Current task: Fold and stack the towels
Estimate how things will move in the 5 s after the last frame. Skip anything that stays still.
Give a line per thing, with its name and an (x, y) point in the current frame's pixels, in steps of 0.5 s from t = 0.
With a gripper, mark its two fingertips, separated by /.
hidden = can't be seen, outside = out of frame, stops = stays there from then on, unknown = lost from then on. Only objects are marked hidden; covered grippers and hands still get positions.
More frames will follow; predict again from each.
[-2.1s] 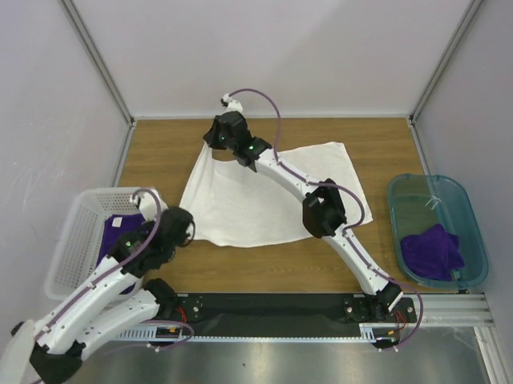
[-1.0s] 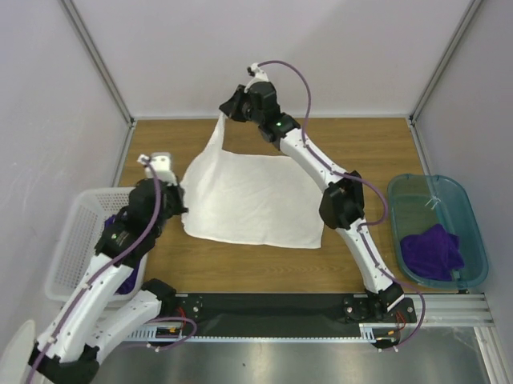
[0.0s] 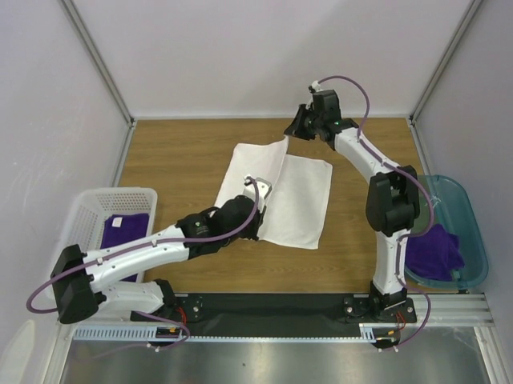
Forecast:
white towel: (276, 195) (279, 197) (281, 198) (285, 199) (291, 199) (296, 197) (300, 194) (299, 199) (305, 202) stops
robot's left gripper: (262, 221)/(262, 221) (274, 211)/(274, 211) (293, 223)/(293, 223) (305, 233)/(305, 233) (306, 235)/(306, 235) (295, 208)/(295, 208) (299, 207)/(299, 207) (309, 232)/(309, 232) (312, 234)/(312, 234) (313, 243)/(319, 251) (295, 219)/(314, 232)
robot's right gripper: (286, 133)/(287, 133) (289, 126)/(289, 126) (311, 146)/(312, 146) (328, 163)/(328, 163) (338, 163)/(338, 164) (326, 130)/(327, 130) (330, 128)/(330, 128) (343, 161)/(343, 161) (357, 177)/(357, 177) (361, 168)/(375, 175) (349, 162)/(364, 169)

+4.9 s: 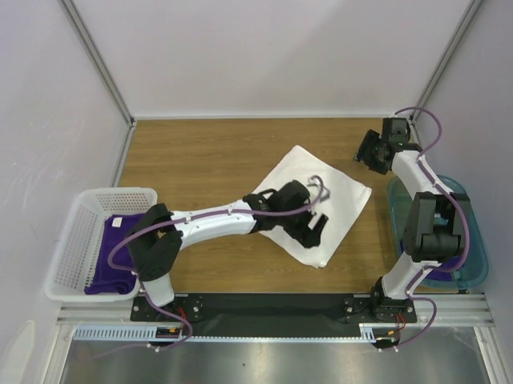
white towel: (305, 206) (305, 206) (292, 202) (275, 198) stops
robot's left gripper: (302, 228)/(319, 243) (263, 198)/(279, 199) (247, 217)/(257, 217) (235, 228)/(245, 228) (240, 204)/(253, 204) (230, 215)/(243, 215) (221, 224)/(235, 223) (212, 230)/(226, 228) (214, 236)/(225, 234) (213, 244)/(221, 242) (213, 244)/(219, 242)
robot's right gripper: (354, 160)/(369, 167) (332, 183)/(346, 190) (319, 184)/(332, 189) (290, 162)/(303, 165) (301, 165)/(314, 168) (314, 221)/(314, 221) (320, 236)/(320, 236) (321, 242)/(321, 242) (315, 220)/(315, 220) (301, 209)/(301, 209) (252, 151)/(256, 152)

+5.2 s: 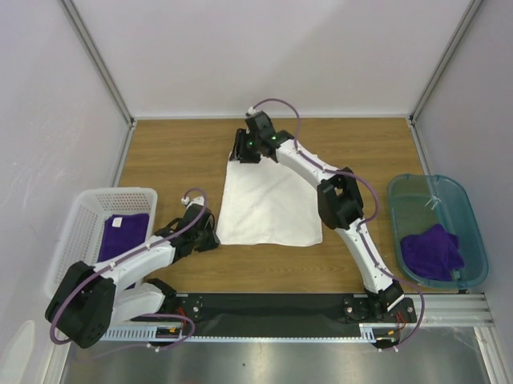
white towel: (271, 199) (270, 201) (269, 206) (269, 208) (269, 208) (267, 210) (266, 211) (265, 211) (265, 211) (257, 205) (247, 196)
robot's left gripper: (215, 243)/(218, 242) (218, 245)/(218, 245) (223, 257)/(223, 257) (225, 260)/(225, 260) (224, 261)/(224, 261) (221, 262)/(221, 262) (220, 261)/(220, 261) (220, 262)/(220, 262) (221, 262)/(221, 262) (218, 259)/(218, 259) (209, 232)/(209, 232)
robot's right gripper: (232, 159)/(241, 161) (222, 151)/(235, 153) (213, 162)/(227, 161) (212, 168)/(225, 166) (213, 172)/(222, 171) (217, 171)/(217, 171) (209, 170)/(221, 169) (210, 174)/(218, 172) (216, 175)/(219, 173) (216, 173)/(216, 173) (210, 140)/(210, 140)

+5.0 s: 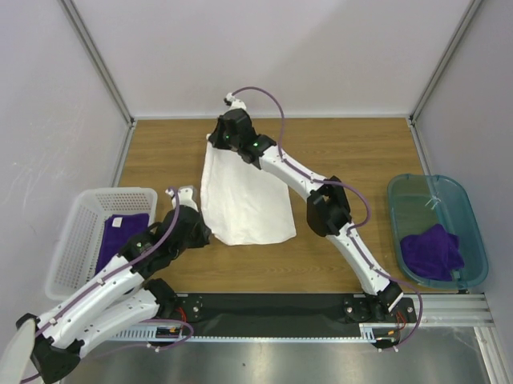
white towel: (246, 195) (257, 195) (264, 196) (269, 194) (275, 195) (279, 196) (283, 195) (287, 195) (287, 196) (288, 198) (289, 201)
robot's left gripper: (209, 230)/(209, 230) (236, 227)/(236, 227) (260, 232)/(260, 232) (272, 227)/(272, 227) (284, 233)/(284, 233) (292, 229)/(292, 229) (297, 225)/(297, 225) (298, 223)/(298, 223) (299, 225)/(299, 225) (300, 226)/(300, 226) (308, 236)/(308, 236)
robot's right gripper: (211, 139)/(211, 139) (244, 136)/(244, 136) (265, 149)/(265, 149) (271, 137)/(271, 137) (289, 150)/(289, 150) (295, 148)/(295, 148) (306, 153)/(314, 155) (320, 180)/(328, 185) (314, 223)/(317, 224) (315, 237)/(315, 237) (313, 239)/(313, 239)

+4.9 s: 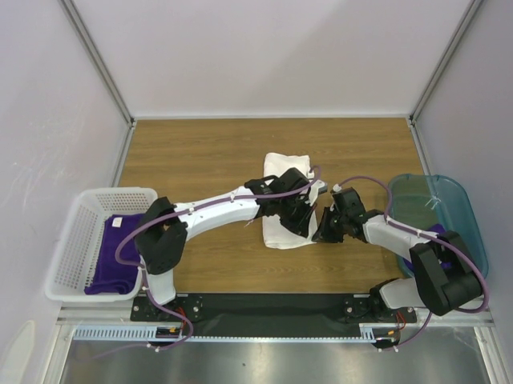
white towel: (289, 201) (290, 201) (291, 203) (292, 206) (292, 206) (292, 206) (289, 201) (283, 192) (280, 186) stops
robot's left gripper: (307, 235)/(307, 235) (312, 238)/(312, 238) (314, 242)/(316, 243) (282, 227)/(300, 235) (248, 238)/(267, 236) (261, 241)/(276, 237) (265, 238)/(265, 238) (240, 207)/(240, 207) (221, 170)/(243, 182) (234, 212)/(257, 203) (235, 216)/(253, 204)
robot's right gripper: (313, 239)/(313, 239) (313, 240)/(313, 240) (318, 249)/(318, 249) (322, 216)/(326, 217) (308, 214)/(315, 216) (304, 212)/(307, 212) (306, 213)/(308, 214) (315, 199)/(319, 201) (310, 153)/(316, 154) (317, 161)/(322, 162) (322, 166)/(327, 167)

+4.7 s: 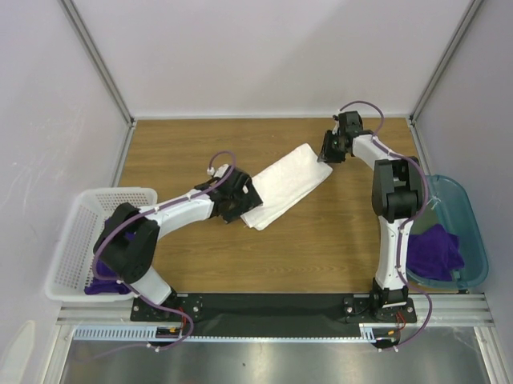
white towel: (280, 186) (283, 188) (274, 175) (247, 165) (220, 157) (187, 154) (167, 158) (146, 172) (132, 193) (125, 207) (122, 211)
robot's left gripper: (239, 216)/(260, 204) (237, 213)/(252, 203) (232, 189)/(232, 189) (202, 177)/(202, 177) (179, 168)/(179, 168) (144, 157)/(144, 157) (128, 167)/(128, 167) (111, 178)/(111, 178) (101, 216)/(101, 216) (101, 241)/(101, 241) (98, 249)/(98, 249)
robot's right gripper: (318, 160)/(323, 162) (324, 168)/(328, 169) (314, 164)/(318, 165) (254, 133)/(270, 139) (265, 111)/(285, 119) (266, 145)/(289, 152) (263, 148)/(285, 154) (275, 163)/(297, 169) (286, 164)/(308, 170) (296, 165)/(318, 172) (300, 168)/(322, 175)

